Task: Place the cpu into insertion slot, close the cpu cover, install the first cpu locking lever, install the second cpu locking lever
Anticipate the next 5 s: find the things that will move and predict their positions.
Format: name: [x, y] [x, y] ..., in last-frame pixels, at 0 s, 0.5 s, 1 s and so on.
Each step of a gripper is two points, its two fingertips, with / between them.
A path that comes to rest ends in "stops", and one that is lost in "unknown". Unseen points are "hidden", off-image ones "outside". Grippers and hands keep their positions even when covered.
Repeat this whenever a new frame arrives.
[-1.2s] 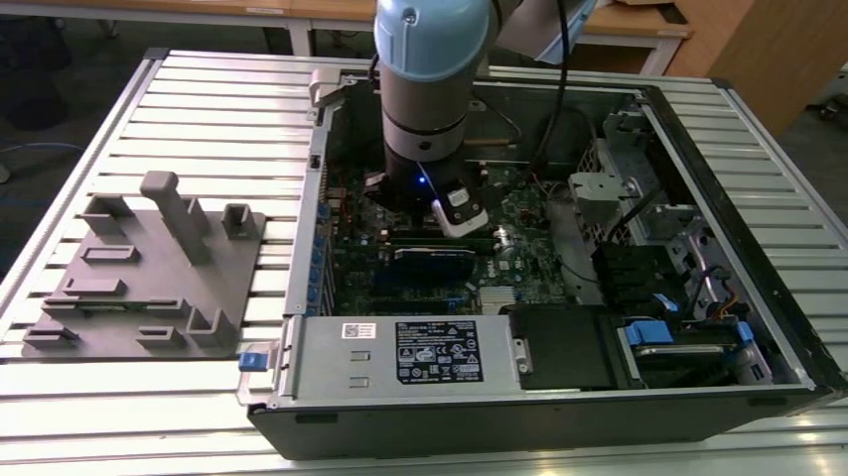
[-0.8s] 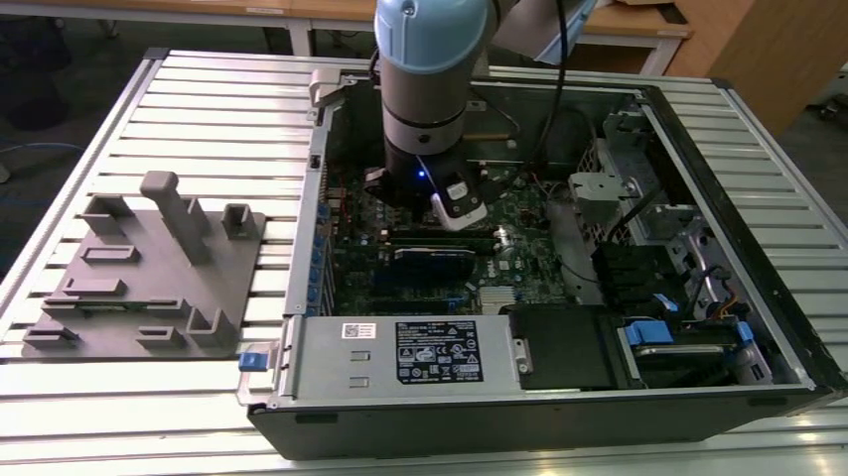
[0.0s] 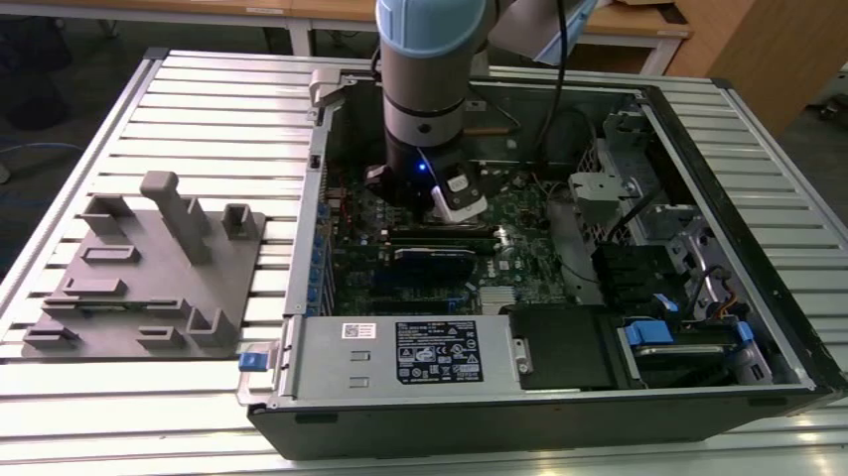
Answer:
gripper: [420, 223]/[419, 223] [421, 219]/[421, 219] [423, 215]/[422, 215] [425, 210]/[424, 210] [425, 210]/[425, 210] [435, 210]/[435, 210] [441, 209]/[441, 209] [441, 205]/[441, 205] [446, 205]/[446, 205] [451, 204]/[451, 204] [453, 200]/[453, 200]

